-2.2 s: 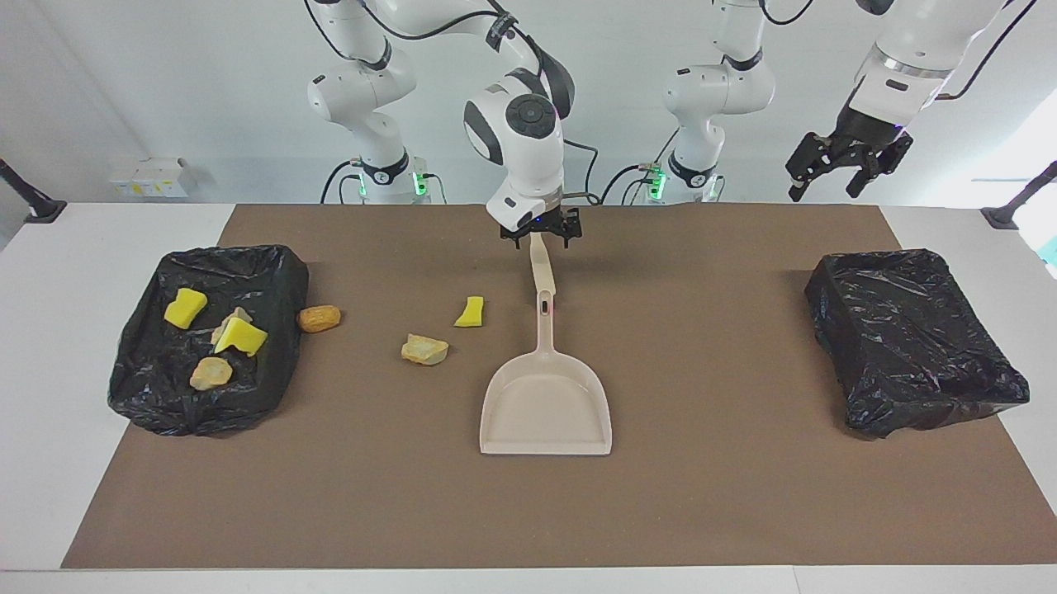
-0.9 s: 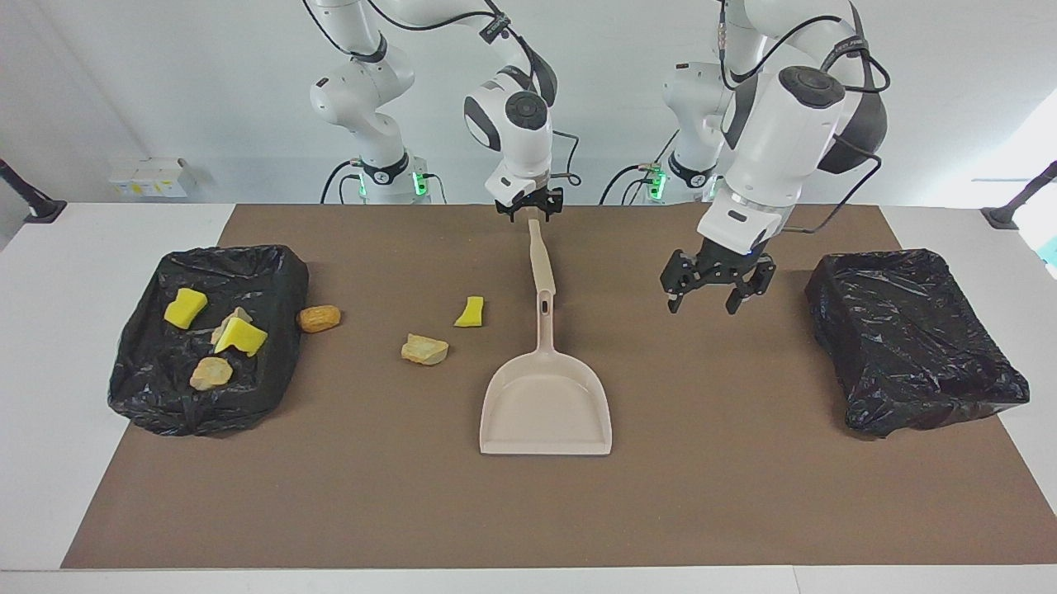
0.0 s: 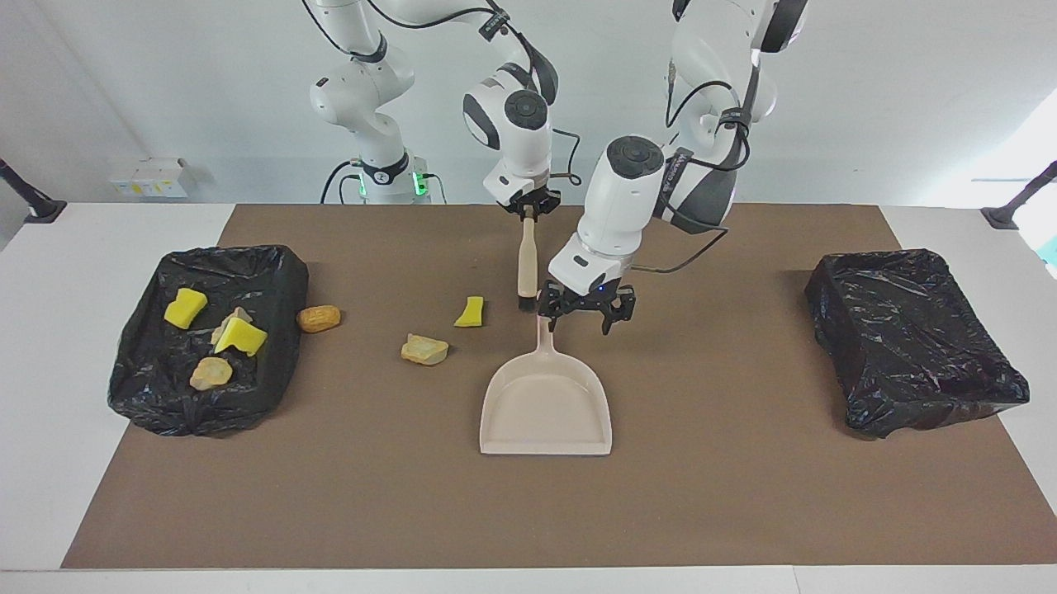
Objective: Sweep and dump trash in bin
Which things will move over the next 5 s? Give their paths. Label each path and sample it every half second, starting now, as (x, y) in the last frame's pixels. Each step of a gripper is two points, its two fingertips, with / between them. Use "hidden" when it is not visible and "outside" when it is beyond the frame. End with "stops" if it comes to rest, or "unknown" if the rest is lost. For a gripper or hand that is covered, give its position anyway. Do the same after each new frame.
beige hand brush: (527, 262) (495, 254) (430, 266) (353, 277) (317, 274) (325, 286) (371, 300) (375, 302) (337, 294) (320, 287) (344, 304)
beige dustpan: (545, 398) (545, 398) (545, 398) (545, 397) (558, 390) (586, 365) (598, 330) (587, 300) (585, 282) stops
orange-brown bread roll: (319, 317) (319, 317) (319, 317) (319, 317) (319, 317) (319, 316) (333, 318) (349, 316) (347, 314) (347, 314) (367, 316)
robot's left gripper: (554, 329)/(603, 332) (533, 328)/(580, 331) (527, 330)/(572, 332) (544, 330)/(559, 330) (570, 316)/(586, 319) (619, 293)/(635, 300) (650, 276)/(663, 284) (632, 243)/(642, 252) stops
robot's right gripper: (524, 219)/(535, 220) (504, 205)/(515, 206) (447, 216)/(459, 219) (370, 228)/(382, 233) (340, 224)/(351, 229) (346, 239)/(357, 243) (396, 253)/(408, 255) (389, 247)/(401, 250) (353, 235)/(365, 239) (330, 235)/(342, 238) (347, 252)/(359, 253)

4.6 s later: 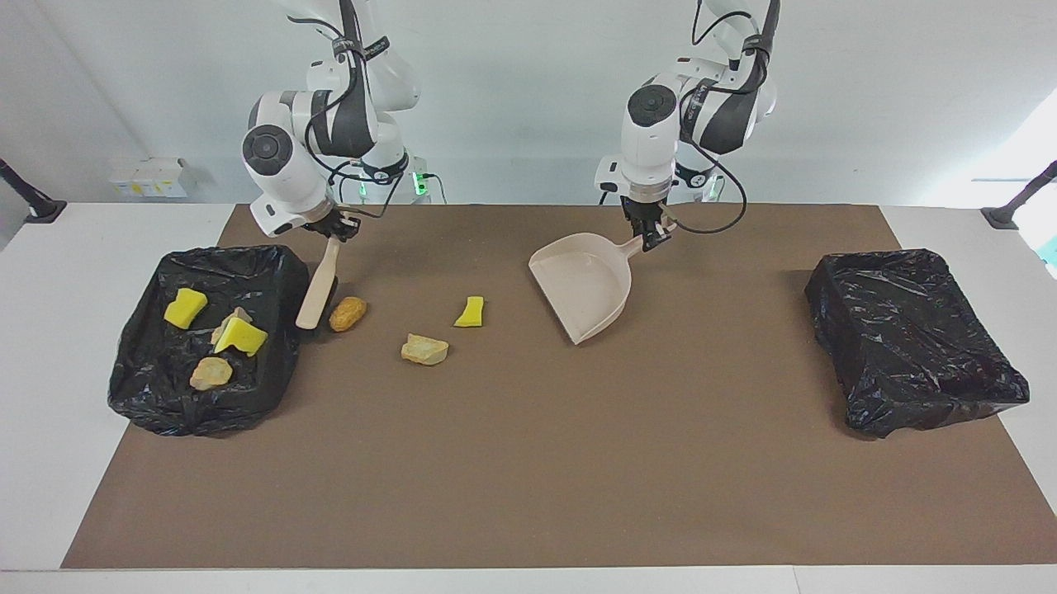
beige hand brush: (317, 285) (352, 308) (404, 328) (463, 327) (520, 308) (539, 286) (488, 282) (457, 279) (490, 278) (538, 276) (530, 282)
yellow sponge piece: (471, 312) (471, 312) (471, 312) (492, 301) (497, 295) (500, 295) (502, 295) (501, 295) (514, 295) (558, 292) (563, 294)
orange-brown bread roll: (347, 314) (373, 317) (427, 323) (484, 320) (538, 309) (561, 297) (565, 295) (565, 295) (567, 296) (579, 299) (595, 305)
pale striped croissant piece: (424, 348) (424, 348) (438, 358) (491, 361) (547, 349) (562, 347) stops
robot's right gripper: (332, 236)/(344, 239) (354, 256)/(366, 256) (400, 277)/(412, 276) (454, 278)/(465, 276) (506, 263)/(517, 260) (534, 238)/(546, 235) (480, 228)/(492, 228) (450, 231)/(462, 232) (487, 232)/(498, 231) (544, 227)/(555, 225) (515, 233)/(526, 231)

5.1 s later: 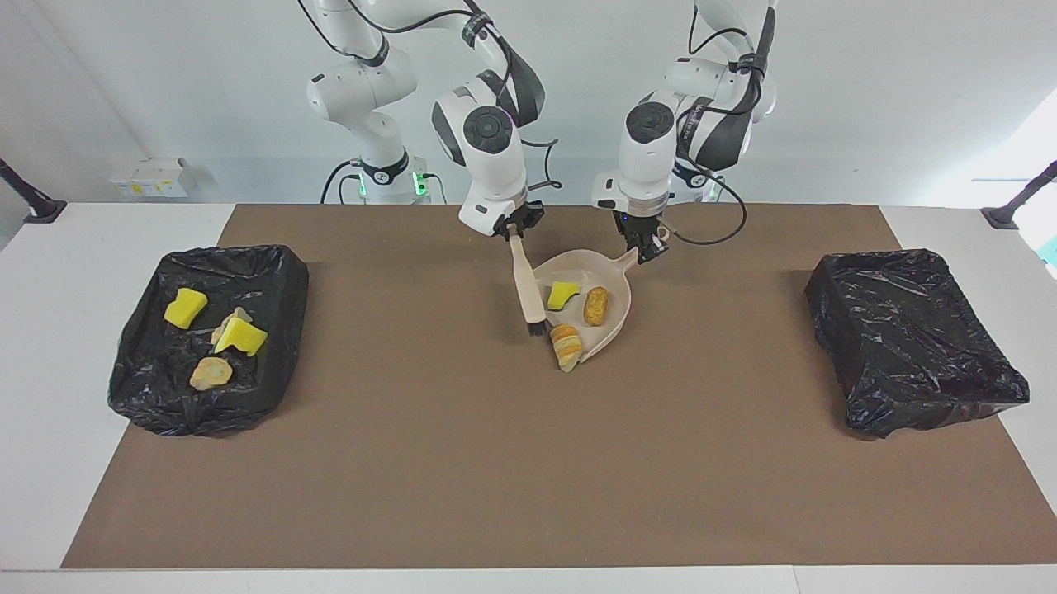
beige hand brush: (525, 285) (519, 323) (550, 314) (562, 305) (524, 295) (515, 278) (544, 257) (555, 252) (550, 253) stops
beige dustpan: (583, 297) (594, 307) (598, 314) (602, 319) (618, 326) (685, 334) (802, 326) (891, 318) (943, 290) (964, 266) (980, 267)
yellow sponge piece: (563, 294) (573, 307) (579, 302) (583, 300) (594, 308) (648, 321) (750, 319) (835, 313) (891, 276) (913, 250) (923, 254)
orange-brown bread roll: (595, 305) (606, 315) (615, 310) (622, 307) (637, 310) (696, 314) (797, 302) (878, 294) (946, 266) (974, 249) (943, 270)
pale striped croissant piece: (565, 346) (575, 351) (594, 339) (609, 330) (623, 335) (687, 344) (799, 338) (883, 330) (932, 296) (941, 272) (918, 295)
robot's left gripper: (632, 254)/(641, 263) (638, 258)/(649, 266) (639, 265)/(651, 272) (639, 265)/(651, 272) (642, 267)/(655, 274) (697, 265)/(713, 269) (788, 249)/(806, 251) (863, 243)/(883, 244) (957, 210)/(978, 214) (1011, 189)/(1032, 195) (1035, 194)/(1055, 201)
robot's right gripper: (508, 239)/(520, 236) (491, 280)/(502, 276) (511, 283)/(522, 278) (526, 262)/(535, 256) (476, 247)/(487, 241) (490, 229)/(502, 227) (532, 208)/(544, 207) (545, 212)/(556, 211) (537, 214)/(564, 213) (514, 214)/(557, 213) (453, 228)/(501, 223)

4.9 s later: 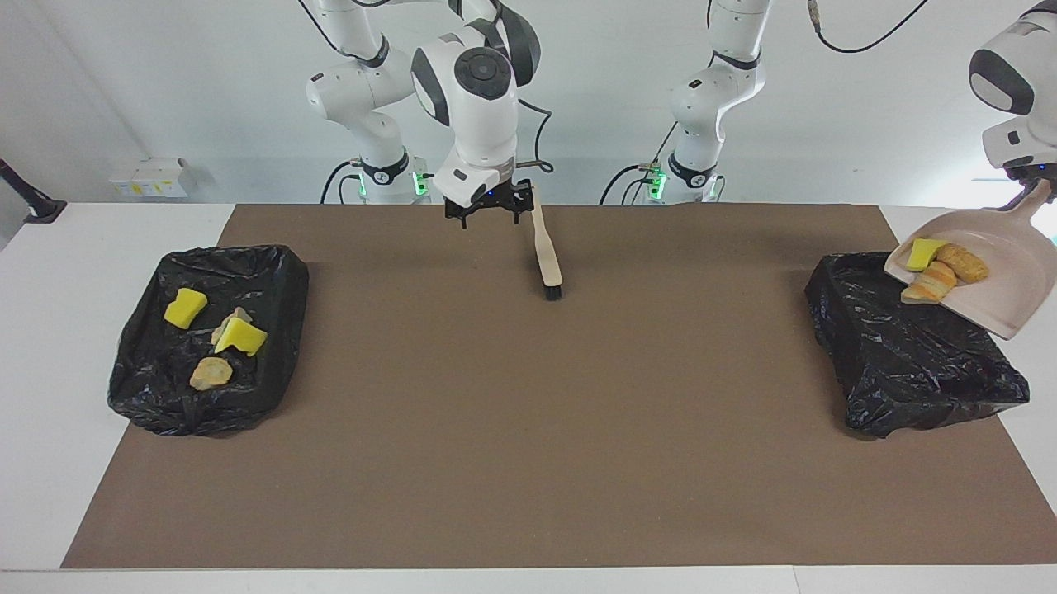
beige dustpan: (979, 266) (984, 272) (989, 292) (994, 303) (1000, 309) (1003, 314) (995, 320) (977, 323) (886, 329) (757, 340) (630, 368)
yellow sponge piece: (925, 252) (918, 259) (918, 276) (921, 286) (926, 294) (924, 313) (906, 364) (904, 383) stops
orange-brown bread roll: (961, 262) (874, 300) (862, 297) stops
pale striped croissant piece: (928, 284) (879, 336) (889, 339) stops
robot's left gripper: (1035, 190)/(1055, 197) (1049, 198)/outside outside outside outside outside (1055, 225)/outside (1033, 222)/outside (913, 239)/(938, 242) (750, 251)/(769, 255) (626, 299)/(643, 301)
robot's right gripper: (467, 225)/(514, 221) (366, 239)/(420, 231) (274, 243)/(333, 237) (236, 233)/(297, 234) (237, 222)/(298, 224) (232, 214)/(294, 217) (254, 206)/(311, 209) stops

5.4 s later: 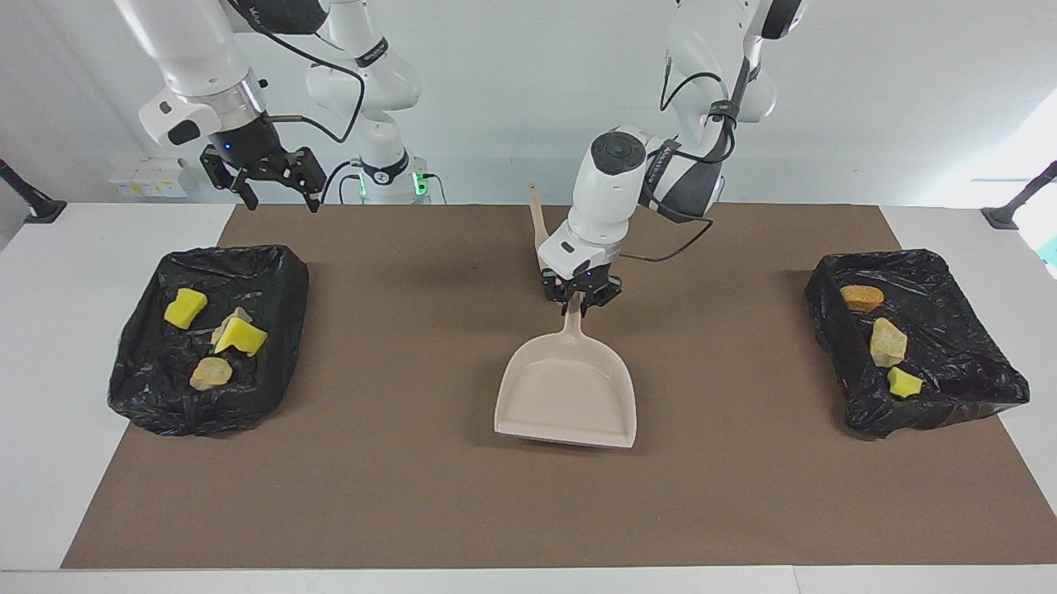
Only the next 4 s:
beige dustpan: (566, 386) (544, 388) (555, 388) stops
robot's left gripper: (566, 313)/(582, 315) (547, 318)/(562, 320) (546, 322)/(562, 322) (537, 328)/(581, 327) (603, 330)/(650, 323) (683, 300)/(732, 295) (761, 285)/(811, 282) (791, 252)/(845, 250) (807, 202)/(863, 199)

